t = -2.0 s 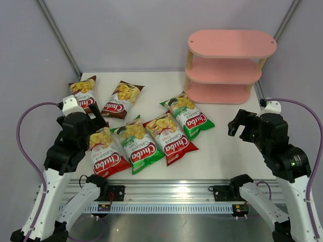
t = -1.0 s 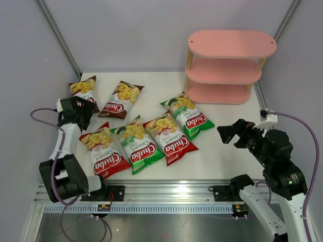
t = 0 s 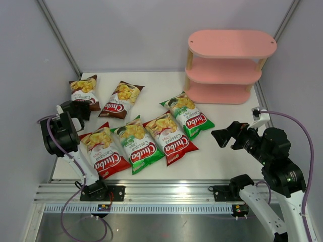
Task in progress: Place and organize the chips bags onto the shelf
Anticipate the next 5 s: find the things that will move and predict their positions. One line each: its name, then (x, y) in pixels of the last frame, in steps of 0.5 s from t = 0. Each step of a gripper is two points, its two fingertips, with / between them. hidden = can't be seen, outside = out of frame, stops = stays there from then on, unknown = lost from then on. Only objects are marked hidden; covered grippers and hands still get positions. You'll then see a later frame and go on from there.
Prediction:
brown chips bag: (85, 94) (86, 91) (92, 70) (130, 77) (155, 82) (173, 85) (178, 84) (180, 89) (180, 106) (178, 123) (176, 120)
robot's left gripper: (89, 110)/(89, 101) (89, 99)/(89, 96) (95, 80)/(95, 78) (126, 91)/(126, 90) (153, 104)/(153, 103) (165, 105)/(166, 105) (170, 109)/(171, 110) (155, 116)/(164, 127) (146, 108)/(154, 124) (165, 112)/(161, 130) (169, 117)/(167, 123)
robot's right gripper: (212, 131)/(228, 130) (210, 131)/(225, 130) (203, 127)/(215, 128) (185, 106)/(190, 108) (162, 104)/(167, 101) (171, 94)/(177, 93) (175, 93)/(177, 91) (177, 99)/(181, 96) (183, 126)/(184, 120) (183, 135)/(182, 128) (184, 137)/(183, 124)

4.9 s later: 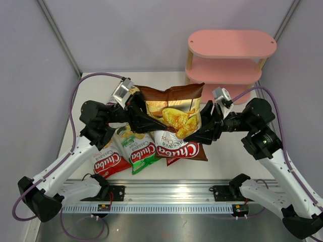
brown chips bag: (176, 123) (175, 102) (178, 85) (187, 81) (191, 79) (188, 72) (228, 40) (255, 39) (259, 38) (260, 40) (261, 41)
robot's left gripper: (168, 118)/(166, 124) (168, 100)/(168, 103) (169, 83)/(169, 83) (176, 82)/(175, 81) (181, 82)/(181, 81) (164, 87)/(168, 83) (137, 102)/(149, 99) (125, 115)/(141, 116) (124, 119)/(140, 121) stops
robot's right gripper: (184, 137)/(182, 126) (195, 117)/(206, 107) (201, 119)/(204, 113) (195, 105)/(196, 100) (195, 100)/(198, 96) (193, 89)/(197, 89) (237, 48)/(240, 53) (256, 44)/(256, 51) (261, 43)/(261, 51) (262, 43)/(261, 59) (263, 48)/(262, 65)

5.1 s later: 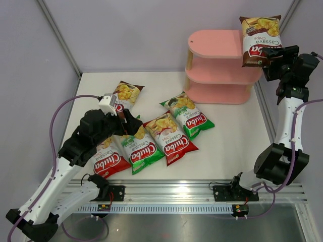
brown chips bag: (261, 41) (261, 38) (260, 35) stops
brown chips bag: (122, 100) (122, 100) (122, 100) (122, 100) (122, 100) (122, 100) (122, 100) (125, 101) (125, 98) (124, 90) (135, 74)
robot's left gripper: (125, 120)/(141, 121) (125, 120)/(141, 121) (125, 120)/(142, 121) (118, 117)/(135, 115) (99, 101)/(116, 95) (96, 86)/(107, 79) (106, 103)/(115, 94) (116, 108)/(125, 100) (121, 101)/(123, 97) (117, 94)/(118, 90) (130, 80)/(129, 76)
robot's right gripper: (264, 49)/(263, 65) (265, 49)/(264, 57) (265, 43)/(263, 55) (266, 43)/(265, 61) (267, 46)/(267, 63) (218, 84)/(223, 88) (196, 112)/(199, 108) (194, 117)/(196, 110) (192, 113)/(195, 109) (171, 112)/(178, 114) (154, 114)/(163, 113)

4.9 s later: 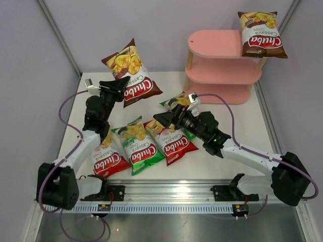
brown chips bag: (132, 74) (144, 77) (147, 79) (157, 76) (168, 71) (193, 45) (211, 32) (223, 30) (219, 31) (219, 34) (219, 34)
robot's left gripper: (128, 80)/(127, 76) (140, 84)/(138, 80) (147, 88)/(143, 84) (152, 95)/(149, 90) (143, 110)/(146, 101) (123, 120)/(137, 117) (111, 132)/(129, 135) (110, 132)/(127, 136) stops
robot's right gripper: (155, 115)/(164, 115) (154, 107)/(164, 101) (154, 97)/(165, 91) (164, 93)/(167, 91) (172, 88)/(175, 87) (196, 54)/(199, 56) (209, 42)/(211, 46) (223, 37)/(224, 42) (220, 38)/(221, 43) (221, 37)/(223, 52) (225, 40)/(227, 57)

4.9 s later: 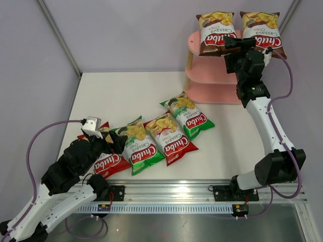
green chips bag: (138, 145) (138, 145) (138, 145) (139, 144) (134, 141) (133, 137) (133, 124) (146, 114) (150, 112) (153, 109) (157, 108)
robot's left gripper: (108, 132)/(126, 135) (116, 134)/(134, 131) (116, 145)/(130, 137) (123, 147)/(135, 139) (125, 140)/(130, 136) (124, 137)/(127, 133) (122, 125)/(124, 122) (137, 114)/(137, 111) (140, 111)/(140, 109) (144, 109)/(143, 108) (146, 111)/(144, 109)
robot's right gripper: (225, 38)/(226, 55) (223, 63)/(229, 77) (205, 107)/(213, 109) (200, 126)/(204, 122) (199, 126)/(202, 123) (185, 135)/(190, 138) (179, 133)/(184, 136) (161, 133)/(167, 133) (162, 130)/(167, 125) (164, 126)/(169, 121) (166, 122)/(169, 121)

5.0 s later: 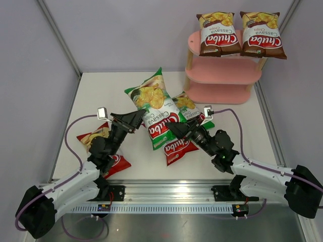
green chips bag: (157, 108) (182, 107) (207, 97) (225, 86) (243, 74) (246, 70) (244, 65) (244, 68) (246, 72) (246, 72) (245, 70)
robot's left gripper: (146, 112)/(144, 109) (131, 124)/(140, 119) (121, 127)/(134, 123) (117, 128)/(132, 128) (112, 128)/(129, 131) (111, 130)/(128, 134) (111, 130)/(128, 134) (111, 130)/(128, 134) (117, 130)/(133, 133) (126, 128)/(141, 130) (125, 128)/(141, 130)
robot's right gripper: (167, 122)/(169, 121) (187, 116)/(190, 116) (211, 106)/(212, 108) (229, 91)/(230, 94) (247, 80)/(247, 84) (250, 76)/(249, 80) (249, 71)/(248, 76) (250, 70)/(247, 80) (253, 72)/(250, 84) (254, 76)/(252, 86) (254, 71)/(251, 81)

